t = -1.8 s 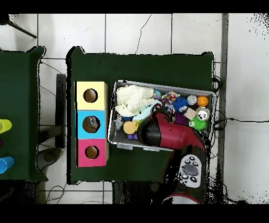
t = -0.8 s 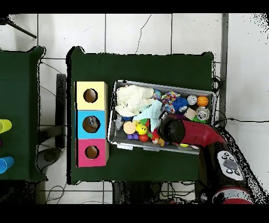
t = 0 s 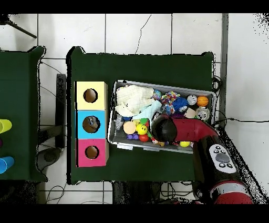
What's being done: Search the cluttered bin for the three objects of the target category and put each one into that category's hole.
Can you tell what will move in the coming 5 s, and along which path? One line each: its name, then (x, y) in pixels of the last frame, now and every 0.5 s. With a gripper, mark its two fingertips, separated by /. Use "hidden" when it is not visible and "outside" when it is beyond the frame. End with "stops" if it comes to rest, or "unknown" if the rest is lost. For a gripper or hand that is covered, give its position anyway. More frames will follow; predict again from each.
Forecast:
gripper: (160, 115)/(167, 119) (163, 114)/(171, 117) (166, 109)/(173, 112) (166, 107)/(173, 110) (166, 103)/(174, 106) (166, 103)/(170, 105) (169, 103)/(169, 103) (168, 101)/(168, 101) (168, 97)/(168, 97) (166, 99)/(174, 102) (165, 101)/(173, 103)

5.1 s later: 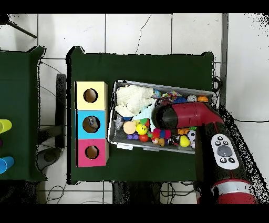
gripper: (165, 101)/(172, 104) (164, 106)/(171, 109) (164, 106)/(171, 109) (164, 103)/(172, 106) (168, 103)/(173, 104) (166, 103)/(171, 105) (165, 108)/(165, 108) (169, 105)/(169, 105) (171, 102)/(178, 105) (176, 104)/(184, 108) (173, 103)/(181, 107)

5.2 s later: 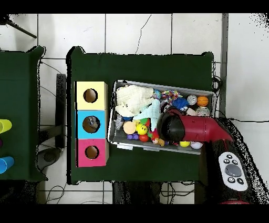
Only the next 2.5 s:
gripper: (172, 105)/(179, 109) (166, 110)/(173, 113) (160, 113)/(167, 117) (162, 112)/(169, 116) (165, 109)/(173, 112) (167, 106)/(174, 110)

